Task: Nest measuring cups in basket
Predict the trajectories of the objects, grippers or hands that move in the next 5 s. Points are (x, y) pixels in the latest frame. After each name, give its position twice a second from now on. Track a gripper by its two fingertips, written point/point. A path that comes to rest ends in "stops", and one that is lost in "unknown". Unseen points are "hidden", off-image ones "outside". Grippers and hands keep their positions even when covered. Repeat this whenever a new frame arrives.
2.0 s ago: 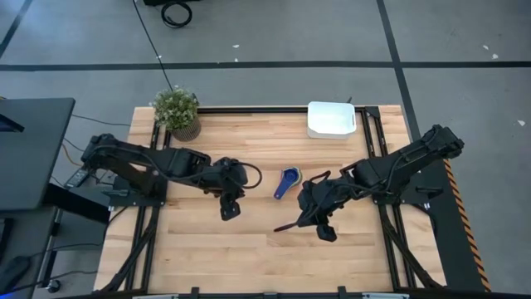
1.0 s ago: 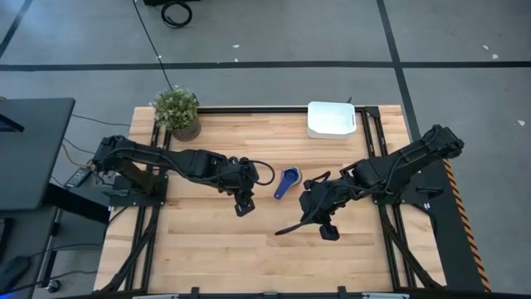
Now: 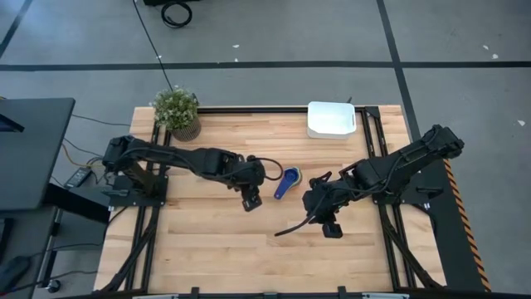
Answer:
robot's left gripper: (254, 183)/(258, 192) (259, 177)/(263, 186) (259, 176)/(262, 185) (259, 176)/(263, 185) (259, 176)/(263, 185) (258, 177)/(263, 185) (258, 171)/(263, 179) (260, 168)/(265, 175) (266, 169)/(270, 173) (267, 181)/(269, 185) (269, 184)/(274, 190)
robot's right gripper: (310, 224)/(308, 217) (314, 214)/(311, 206) (314, 200)/(311, 193) (305, 195)/(302, 188) (300, 188)/(298, 181) (299, 187)/(296, 180) (296, 188)/(294, 181) (314, 180)/(311, 172) (328, 180)/(325, 171) stops

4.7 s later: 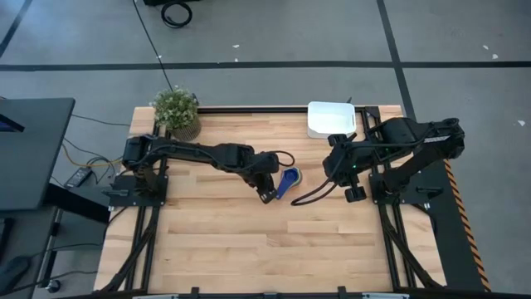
robot's left gripper: (267, 184)/(271, 189) (276, 183)/(280, 189) (279, 182)/(281, 189) (262, 180)/(262, 187) (251, 177)/(251, 184) (245, 171)/(244, 179) (240, 179)/(239, 186) stops
robot's right gripper: (329, 181)/(326, 172) (325, 181)/(322, 172) (323, 182)/(320, 172) (323, 188)/(320, 177) (318, 191)/(314, 180) (316, 186)/(312, 175) (313, 186)/(309, 175) (308, 184)/(305, 172) (302, 192)/(299, 179) (297, 182)/(296, 169) (288, 192)/(287, 179)

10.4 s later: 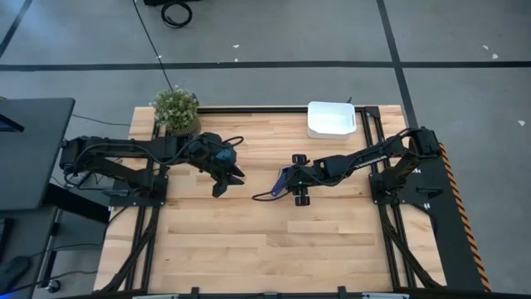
robot's right gripper: (289, 188)/(288, 178) (289, 188)/(288, 179) (288, 187)/(288, 179) (288, 186)/(288, 180) (289, 185)/(289, 179) (291, 182)/(291, 176) (292, 181)/(292, 177) (293, 184)/(292, 177) (291, 175)/(290, 168) (296, 181)/(294, 174) (288, 176)/(289, 169)

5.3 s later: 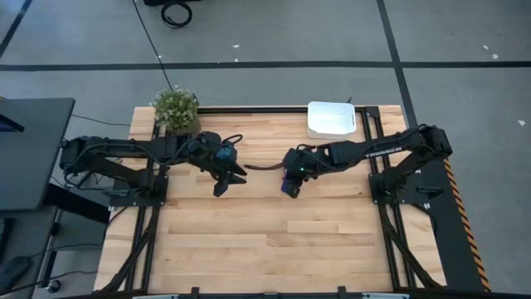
robot's right gripper: (283, 179)/(286, 173) (280, 184)/(284, 180) (284, 185)/(289, 182) (294, 188)/(296, 181) (304, 192)/(304, 184) (305, 195)/(303, 183) (301, 185)/(297, 170) (299, 183)/(295, 169) (296, 185)/(292, 170) (295, 185)/(290, 171) (296, 179)/(291, 165)

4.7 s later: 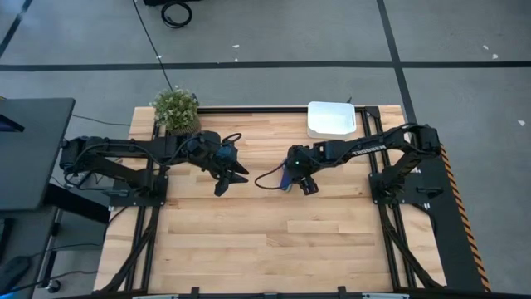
nested colorful measuring cups: (290, 173) (290, 168) (289, 166) (289, 164) (289, 164) (288, 164) (288, 164) stops
robot's right gripper: (295, 183)/(290, 168) (295, 175)/(291, 160) (295, 170)/(291, 156) (295, 171)/(290, 158) (296, 172)/(291, 160) (295, 172)/(291, 160) (294, 170)/(291, 162) stops

